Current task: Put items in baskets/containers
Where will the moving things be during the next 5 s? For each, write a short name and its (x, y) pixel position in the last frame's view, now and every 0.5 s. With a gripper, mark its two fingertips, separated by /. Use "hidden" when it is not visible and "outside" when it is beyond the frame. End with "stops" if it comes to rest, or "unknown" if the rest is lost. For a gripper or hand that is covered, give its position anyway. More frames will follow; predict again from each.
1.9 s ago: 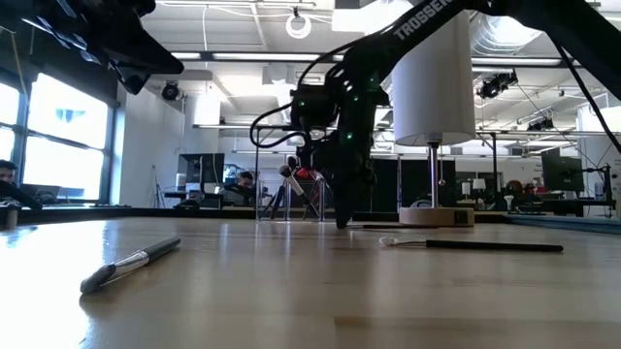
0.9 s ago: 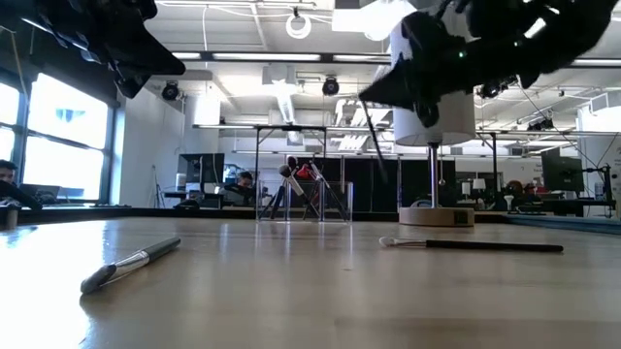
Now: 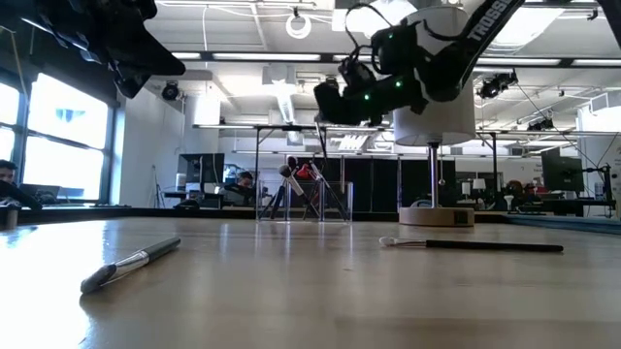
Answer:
thin black makeup brush: (322, 146) (324, 161) (327, 175) (329, 190) stops
black makeup brush with wide silver ferrule: (132, 264) (132, 264) (132, 264) (132, 264) (132, 264) (132, 264) (132, 264) (132, 264) (132, 264) (125, 263) (126, 250)
robot's left gripper: (184, 68)/(184, 68) (190, 74)/(190, 74) (190, 74)/(190, 74) (192, 79)/(191, 71) (208, 53)/(200, 36) (215, 66)/(183, 53) (210, 62)/(134, 61) (194, 160)/(101, 168) (164, 261)/(56, 279) (99, 287)/(50, 294) (120, 276)/(118, 276)
robot's right gripper: (315, 116)/(315, 116) (322, 142)/(323, 142) (321, 106)/(327, 110) (359, 104)/(360, 104) (406, 109)/(407, 110) (485, 105)/(485, 105) (572, 92)/(572, 92) (610, 83)/(610, 83) (619, 78)/(619, 79) (615, 80)/(615, 81) (610, 80)/(610, 81)

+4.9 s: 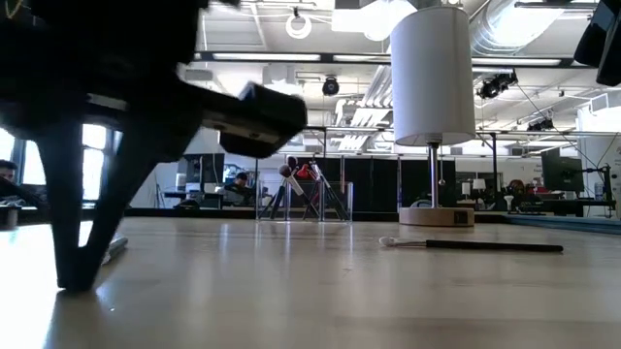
black makeup brush with wide silver ferrule: (99, 260) (234, 210) (323, 115) (328, 106) (309, 128) (301, 159) (299, 181) (302, 187) (305, 190) stops
robot's left gripper: (90, 284)/(88, 284) (278, 209)/(278, 209) (358, 91)/(358, 91) (346, 76)/(346, 76) (308, 93)/(308, 93) (309, 122)/(309, 122) (306, 154)/(307, 153) (314, 150)/(314, 150) (311, 156)/(315, 152) (317, 123)/(323, 117) (326, 97)/(334, 88)
robot's right gripper: (610, 80)/(610, 81) (618, 78)/(618, 79) (567, 83)/(567, 84) (524, 180)/(524, 180) (476, 186)/(477, 186) (442, 181)/(442, 182) (428, 178)/(428, 178) (420, 174)/(420, 174) (420, 175)/(420, 175) (422, 178)/(423, 178) (433, 183)/(433, 184)

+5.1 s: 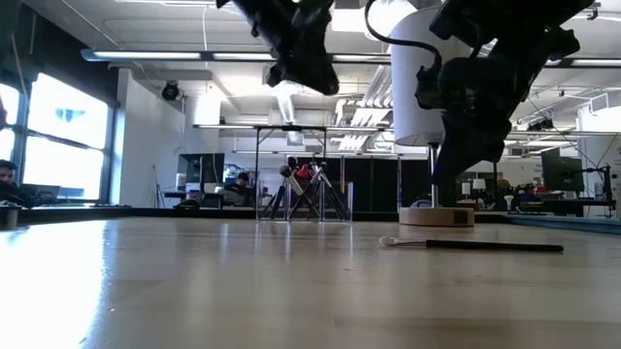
black makeup brush with white bristles: (472, 245) (472, 245) (472, 245) (472, 245) (472, 245) (475, 244) (468, 191) (424, 142) (366, 134) (313, 139) (302, 165)
robot's left gripper: (327, 95)/(333, 88) (287, 110)/(287, 109) (197, 85)/(197, 85) (166, 71)/(166, 71) (162, 73)/(162, 73) (161, 73)/(161, 73) (165, 75)/(165, 75) (171, 77)/(171, 77) (195, 70)/(195, 70) stops
robot's right gripper: (434, 183)/(435, 184) (429, 181)/(430, 181) (380, 130)/(380, 130) (370, 162)/(370, 164) (394, 224)/(390, 224) (392, 245)/(392, 245) (384, 168)/(384, 168) (392, 100)/(392, 100) (344, 68)/(344, 68) (300, 99)/(300, 99) (291, 134)/(291, 134)

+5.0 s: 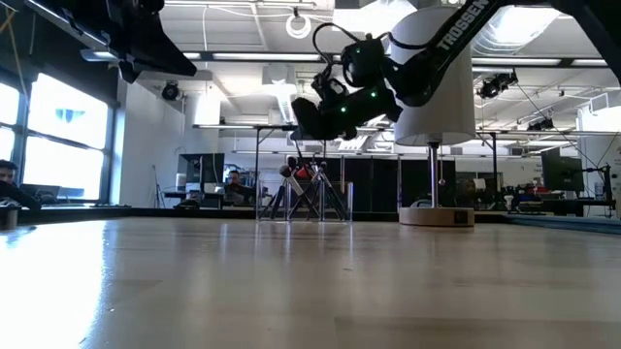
black makeup brush with white bristles: (302, 165) (304, 187) stops
robot's left gripper: (196, 70)/(196, 70) (197, 72)/(197, 72) (197, 68)/(197, 68) (181, 80)/(181, 80) (143, 69)/(143, 69) (144, 68)/(144, 68) (156, 90)/(156, 90) stops
robot's right gripper: (291, 134)/(291, 134) (292, 148)/(296, 148) (304, 103)/(310, 104) (318, 96)/(318, 97) (328, 98)/(328, 99) (329, 100)/(329, 100) (349, 103)/(349, 103) (414, 98)/(414, 98) (482, 136)/(482, 136) (500, 135)/(500, 135) (500, 98)/(500, 98)

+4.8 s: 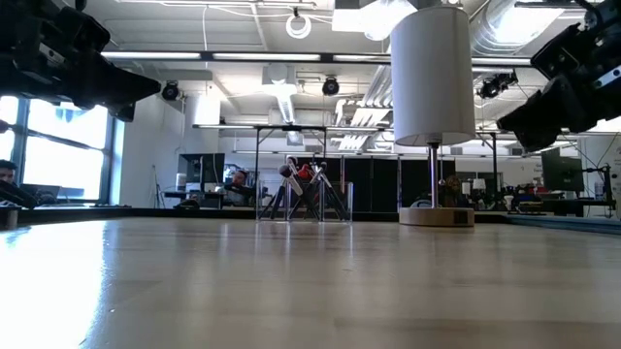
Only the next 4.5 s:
robot's right gripper: (501, 126)/(501, 126) (504, 91)/(504, 91) (514, 109)/(514, 109) stops

